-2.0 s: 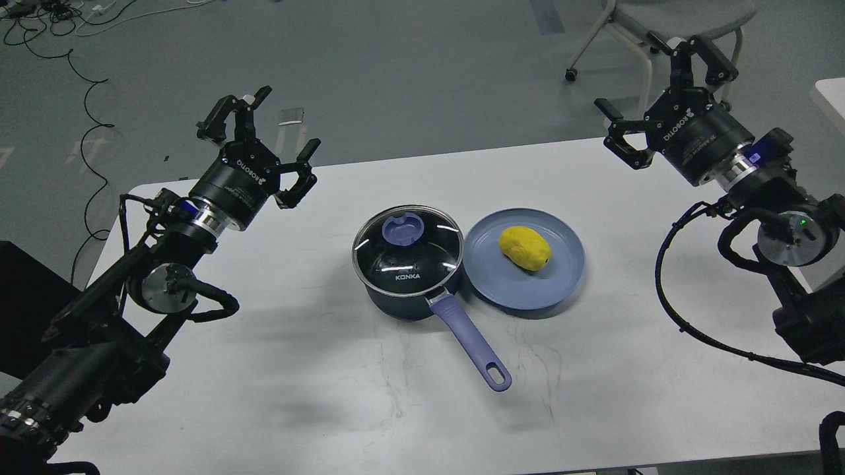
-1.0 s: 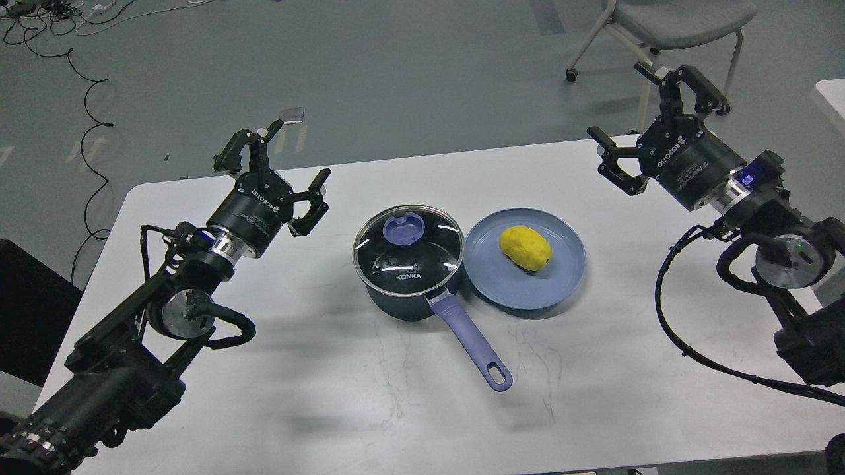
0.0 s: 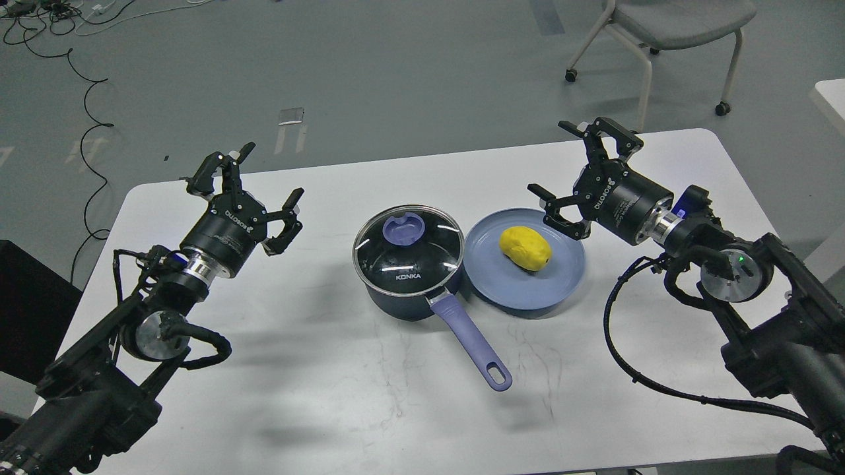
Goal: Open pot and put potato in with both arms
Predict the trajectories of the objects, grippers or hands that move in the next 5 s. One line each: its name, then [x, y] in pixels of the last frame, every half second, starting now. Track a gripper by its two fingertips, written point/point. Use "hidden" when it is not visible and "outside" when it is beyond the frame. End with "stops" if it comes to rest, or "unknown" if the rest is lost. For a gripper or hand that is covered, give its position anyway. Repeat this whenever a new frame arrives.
glass lid with blue knob: [408, 249] [408, 249] [408, 249] [408, 249] [408, 249] [408, 249] [408, 249] [408, 249] [407, 246] [378, 185] [257, 254]
robot's left gripper: [250, 144]/[297, 184] [225, 98]/[277, 141] [359, 143]/[333, 149] [432, 227]/[399, 186] [433, 244]/[403, 203] [427, 253]/[397, 212] [426, 247]/[394, 209] [425, 250]/[407, 228] [410, 238]/[400, 227] [380, 178]/[369, 165] [262, 238]/[249, 229]
robot's right gripper: [559, 121]/[529, 180] [560, 117]/[529, 176] [604, 97]/[570, 157] [617, 97]/[583, 157] [621, 97]/[585, 156] [622, 103]/[588, 161] [622, 107]/[588, 164] [622, 113]/[589, 171] [622, 118]/[590, 175] [621, 121]/[590, 178] [616, 124]/[585, 181]

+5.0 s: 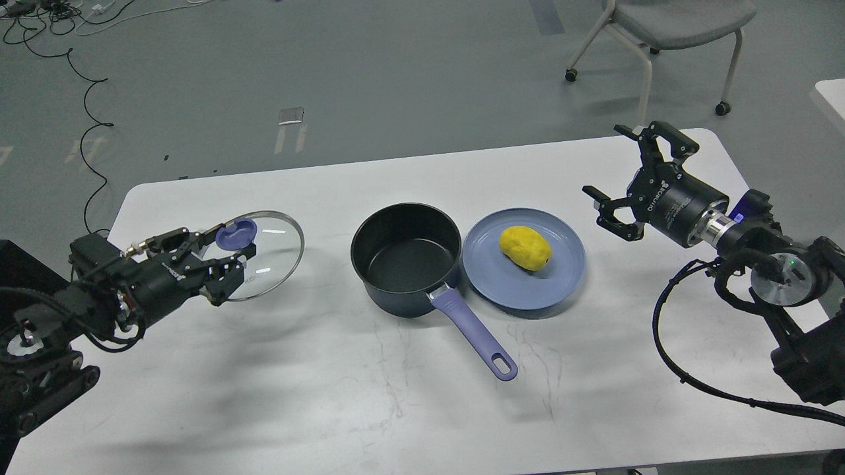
glass lid with blue knob: [253, 256] [257, 298] stops
yellow potato: [526, 248] [526, 248] [526, 248] [526, 248] [526, 247] [526, 246] [520, 239] [476, 199] [405, 225] [406, 234] [426, 254]
robot's left gripper: [259, 241]/[247, 232] [261, 294]/[246, 286] [267, 293]/[226, 276] [218, 163]/[178, 169] [188, 77]/[192, 121] [240, 59]/[262, 112] [243, 80]/[264, 130] [238, 89]/[258, 138] [236, 88]/[256, 138] [227, 86]/[247, 136] [234, 87]/[255, 137]
robot's right gripper: [616, 125]/[585, 181] [612, 126]/[582, 182] [612, 126]/[582, 183] [542, 148]/[565, 181] [510, 215]/[550, 200] [505, 253]/[543, 229] [518, 254]/[525, 248] [480, 211]/[485, 207] [401, 247]/[411, 234] [387, 246]/[426, 214] [401, 95]/[435, 125]

